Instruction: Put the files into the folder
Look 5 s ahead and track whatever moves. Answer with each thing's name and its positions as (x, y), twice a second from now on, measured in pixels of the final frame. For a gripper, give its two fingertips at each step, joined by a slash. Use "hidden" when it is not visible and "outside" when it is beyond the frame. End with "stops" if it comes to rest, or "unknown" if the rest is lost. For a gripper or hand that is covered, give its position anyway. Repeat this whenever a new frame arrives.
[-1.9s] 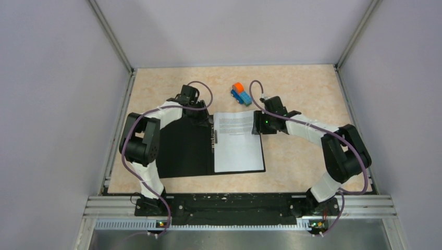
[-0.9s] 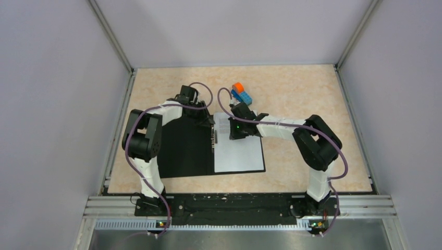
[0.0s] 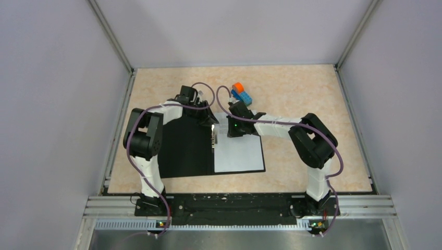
teal folder with black interior: (209, 145) (209, 145) (209, 145) (209, 145) (209, 145) (209, 145) (209, 145) (209, 145) (214, 145) (224, 145) (230, 146)
white printed paper sheets: (238, 142) (238, 142) (238, 142) (238, 142) (238, 142) (238, 142) (238, 142) (238, 142) (243, 141) (254, 140) (260, 140)
robot's left gripper: (213, 125)/(218, 122) (214, 127)/(219, 124) (214, 134)/(220, 130) (214, 134)/(221, 130) (205, 121)/(215, 116) (185, 121)/(196, 114) (180, 123)/(190, 116) (177, 125)/(188, 118) (179, 132)/(190, 125) (191, 143)/(201, 136) (186, 147)/(198, 141)
robot's right gripper: (228, 136)/(228, 136) (228, 135)/(228, 135) (228, 135)/(228, 135) (227, 135)/(228, 135) (225, 136)/(226, 136) (213, 137)/(216, 137) (215, 139)/(218, 139) (216, 139)/(217, 139) (219, 139)/(221, 138) (233, 137)/(235, 137) (237, 139)/(240, 138)

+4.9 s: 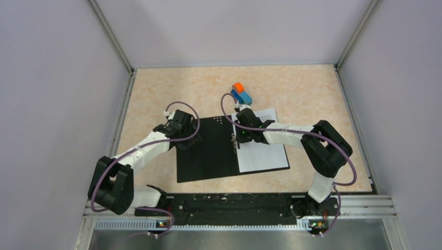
robot's left gripper: (187, 147)/(199, 140) (183, 154)/(195, 149) stops
robot's right gripper: (237, 139)/(239, 138) (236, 139)/(241, 137) (232, 132)/(236, 131) (228, 134)/(230, 133) (229, 136)/(231, 135) (230, 137)/(231, 136) (231, 138)/(232, 137) (233, 141)/(233, 141) (234, 144)/(234, 144) stops

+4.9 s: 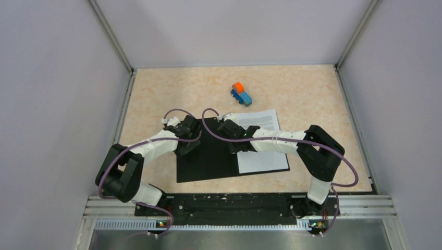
teal folder with black interior: (230, 146) (230, 146) (230, 146) (230, 146) (227, 143) (226, 141) (226, 141) (225, 140) (223, 138) stops
white printed paper sheets: (260, 142) (260, 142) (260, 142) (260, 142) (256, 136) (255, 133) (255, 133) (254, 133) (252, 130) stops
robot's right gripper: (235, 147)/(235, 147) (235, 147)/(235, 147) (234, 148)/(235, 148) (234, 149)/(234, 148) (232, 144)/(232, 144) (231, 143)/(231, 143) (230, 142)/(230, 142) (230, 142)/(230, 142) (228, 141)/(228, 141) (227, 141)/(227, 141) (225, 138)/(225, 138)

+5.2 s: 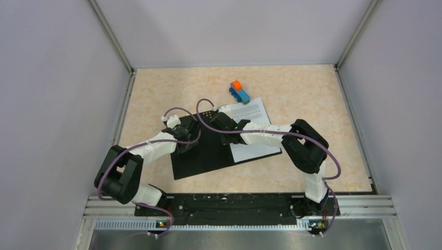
teal folder with black interior: (221, 138) (217, 146) (216, 146) (216, 147) (218, 149) (220, 153) (220, 154) (223, 153) (232, 149) (236, 145) (237, 144)
white printed paper sheets: (250, 130) (247, 142) (246, 142) (246, 142) (247, 144) (250, 147) (250, 148) (253, 146) (263, 141) (266, 137) (268, 136)
robot's left gripper: (179, 151)/(192, 144) (184, 142)/(199, 134) (168, 139)/(182, 128) (164, 140)/(179, 129) (162, 143)/(177, 131) (160, 145)/(175, 133) (160, 147)/(174, 134) (160, 149)/(174, 137) (170, 147)/(184, 136) (180, 146)/(194, 136) (177, 148)/(190, 137)
robot's right gripper: (225, 139)/(226, 139) (217, 143)/(220, 142) (219, 145)/(221, 144) (220, 145)/(222, 144) (220, 147)/(222, 146) (223, 152)/(225, 151) (224, 155)/(226, 154) (225, 153)/(226, 153) (238, 148)/(238, 148) (240, 142)/(240, 142) (243, 139)/(243, 139)

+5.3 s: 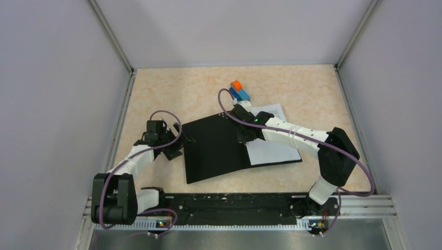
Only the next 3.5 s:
teal folder with black interior: (238, 142) (232, 143) (226, 144) (220, 143) (229, 143) (237, 146) stops
white printed paper sheets: (269, 135) (262, 140) (254, 145) (242, 146) (239, 146) (239, 146) hidden hidden
robot's left gripper: (182, 153)/(194, 141) (186, 144)/(196, 131) (180, 126)/(192, 116) (180, 119)/(192, 110) (219, 115)/(231, 112) (239, 130)/(253, 128) (225, 128)/(242, 126) (200, 111)/(220, 110)
robot's right gripper: (244, 138)/(244, 138) (247, 141)/(247, 141) (226, 150)/(226, 150) (209, 147)/(215, 147) (242, 114)/(254, 116) (261, 118)/(279, 119) (255, 121)/(276, 123) (248, 117)/(269, 118)

